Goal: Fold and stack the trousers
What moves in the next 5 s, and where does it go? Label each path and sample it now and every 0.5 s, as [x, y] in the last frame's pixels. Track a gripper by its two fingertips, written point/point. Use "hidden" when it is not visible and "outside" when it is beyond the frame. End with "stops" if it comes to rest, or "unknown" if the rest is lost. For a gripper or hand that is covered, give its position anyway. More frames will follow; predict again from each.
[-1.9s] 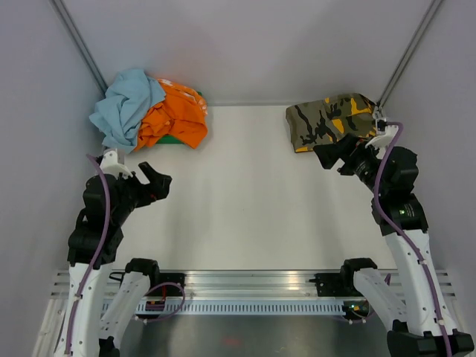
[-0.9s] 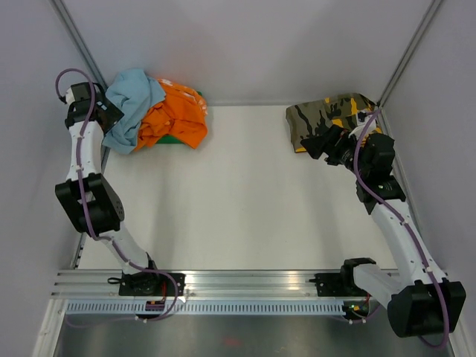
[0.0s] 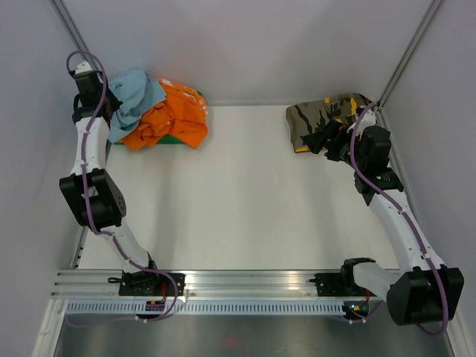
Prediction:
light blue trousers: [130, 104] [126, 77] [215, 183] [242, 217] [245, 223] [243, 224] [242, 224] [242, 223] [240, 216] [234, 214] [228, 212]
robot's left gripper: [115, 101]/[115, 101] [102, 40]/[102, 40] [221, 155]/[221, 155] [255, 211]/[255, 211] [210, 222]/[236, 223] [176, 216]/[198, 202] [189, 221]/[203, 210] [191, 218]/[191, 218] [167, 187]/[167, 187] [129, 143]/[129, 143] [143, 175]/[143, 175]
robot's right gripper: [304, 138]/[323, 143] [311, 144]/[331, 151] [333, 150]/[355, 164] [343, 145]/[366, 159] [315, 181]/[335, 190] [273, 196]/[293, 196] [212, 213]/[238, 202] [229, 231]/[238, 227] [271, 154]/[271, 154] [295, 179]/[296, 179] [268, 190]/[291, 192]

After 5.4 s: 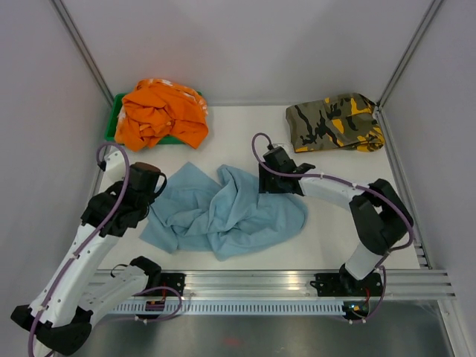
light blue trousers: [224, 211] [250, 200] [259, 204] [257, 213] [257, 212] [257, 212] [257, 207] [257, 201] stops
robot's left gripper: [144, 191]/[144, 191] [147, 179]/[147, 179] [155, 155]/[155, 155] [159, 159]/[159, 159] [160, 164]/[160, 164] [152, 176]/[152, 176] [144, 167]/[144, 167] [148, 149]/[148, 149] [135, 160]/[160, 150] [129, 212]/[143, 192] [141, 207]/[144, 200]
robot's right gripper: [260, 189]/[274, 189] [319, 154]/[319, 154] [315, 187]/[343, 196] [299, 165]/[323, 167] [292, 169]/[312, 167] [302, 166]/[302, 166] [338, 169]/[338, 169] [371, 160]/[371, 160] [353, 146]/[372, 158] [347, 156]/[366, 169] [349, 166]/[368, 181]

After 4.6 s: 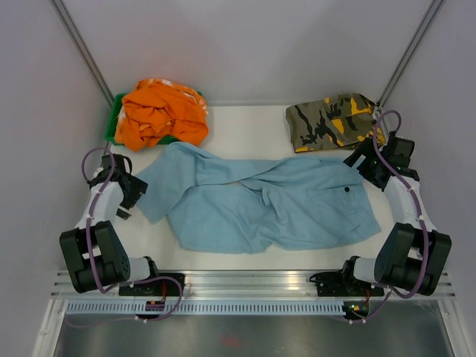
robot's left gripper: [130, 214]/[143, 194] [142, 202]/[142, 202] [107, 159]/[107, 159] [99, 161]/[99, 161] [104, 161]/[104, 161] [100, 149]/[100, 149] [103, 152]/[103, 152] [100, 153]/[100, 153] [100, 153]/[100, 153] [102, 163]/[102, 163] [101, 169]/[95, 151]
robot's right gripper: [345, 161]/[364, 175] [350, 166]/[369, 182] [356, 169]/[374, 186] [358, 170]/[376, 187] [355, 171]/[374, 187] [347, 165]/[366, 179] [255, 165]/[270, 153] [214, 177]/[219, 160] [209, 187]/[212, 172] [206, 165]/[206, 165] [202, 153]/[208, 140]

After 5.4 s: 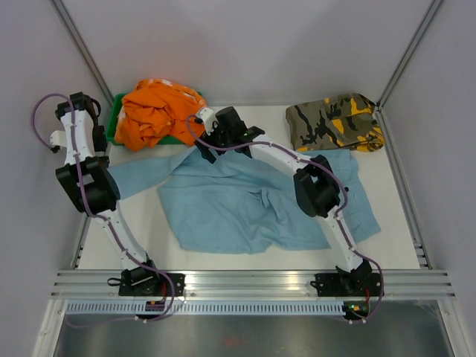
light blue trousers: [256, 197] [256, 197] [256, 197] [256, 197] [256, 197] [253, 196] [251, 195] [255, 199] [255, 199] [260, 200] [265, 202]
robot's left gripper: [107, 166]/[104, 146] [126, 198]/[134, 173] [140, 212]/[147, 189] [133, 207]/[135, 189] [131, 194]/[131, 194] [114, 180]/[114, 180] [100, 134]/[100, 134] [98, 142]/[108, 120] [170, 190]/[193, 177] [164, 231]/[184, 215] [171, 234]/[187, 220]
robot's right gripper: [204, 156]/[217, 139] [292, 141]/[315, 141] [318, 172]/[339, 180] [319, 171]/[340, 179] [324, 170]/[346, 179] [330, 171]/[352, 180] [326, 174]/[347, 183] [326, 175]/[347, 183] [338, 191]/[349, 200] [366, 206]/[371, 215] [374, 209]/[377, 218]

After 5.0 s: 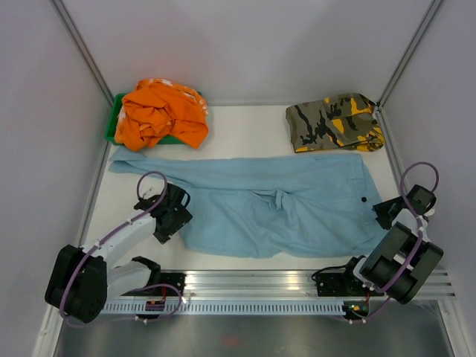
light blue trousers: [265, 202] [263, 202] [260, 202] [257, 202] [254, 203] [257, 203] stops
robot's left gripper: [170, 236]/[186, 221] [165, 201]/[165, 201] [135, 197]/[160, 183] [138, 223]/[153, 203] [149, 208]/[149, 208] [194, 185]/[221, 181] [159, 189]/[182, 177] [149, 175]/[165, 160] [197, 177]/[213, 171] [201, 169]/[225, 167] [183, 183]/[204, 177]
robot's right gripper: [374, 209]/[377, 218] [376, 210]/[379, 218] [375, 210]/[379, 218] [369, 209]/[373, 216] [367, 207]/[370, 215] stops

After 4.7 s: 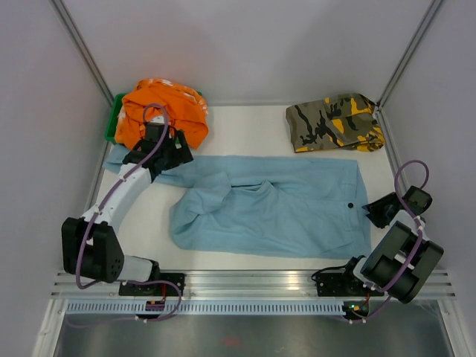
light blue trousers: [260, 204] [260, 204] [237, 200] [222, 200] [220, 201] [219, 202] [221, 202] [228, 201] [231, 201] [232, 201] [227, 201]
robot's left gripper: [168, 164]/[191, 157] [194, 194]/[212, 190] [182, 178]/[182, 178] [134, 215]/[144, 203] [129, 222]/[136, 211] [134, 206]/[134, 206] [117, 199]/[117, 198] [145, 182]/[154, 172] [161, 191]/[172, 183] [163, 194]/[164, 193] [121, 185]/[121, 185]
robot's right gripper: [363, 206]/[367, 214] [363, 206]/[367, 214] [363, 206]/[367, 214] [362, 205]/[366, 212] [324, 198]/[333, 204] [299, 213]/[311, 217] [309, 209]/[309, 209] [327, 211]/[327, 211] [330, 210]/[330, 210] [329, 208]/[329, 208] [339, 207]/[339, 207]

